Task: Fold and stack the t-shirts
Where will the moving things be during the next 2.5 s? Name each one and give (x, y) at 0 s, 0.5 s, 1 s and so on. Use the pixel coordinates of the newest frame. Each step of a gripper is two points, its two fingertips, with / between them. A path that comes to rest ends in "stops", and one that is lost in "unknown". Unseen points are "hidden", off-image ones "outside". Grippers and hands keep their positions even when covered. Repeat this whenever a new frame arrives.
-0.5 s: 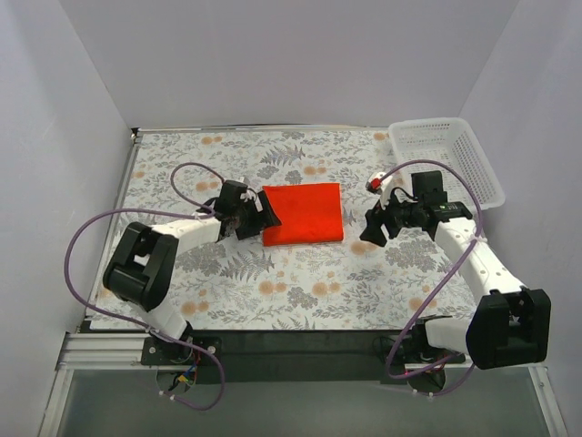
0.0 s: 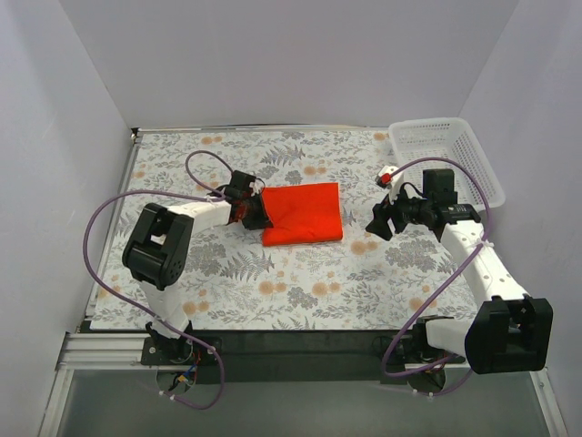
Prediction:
folded red t-shirt: (303, 214) (254, 206) (192, 193) (188, 190) (183, 188) (180, 186)
robot's left gripper: (274, 224)/(274, 224) (225, 211)/(225, 211) (168, 205)/(168, 205) (147, 199)/(154, 186) (181, 175)/(189, 152) (204, 216)/(216, 198)
robot's right gripper: (367, 226)/(377, 212) (368, 225)/(378, 212) (367, 225)/(377, 211) (366, 227)/(376, 213) (383, 219)/(405, 200) (421, 207)/(458, 205)

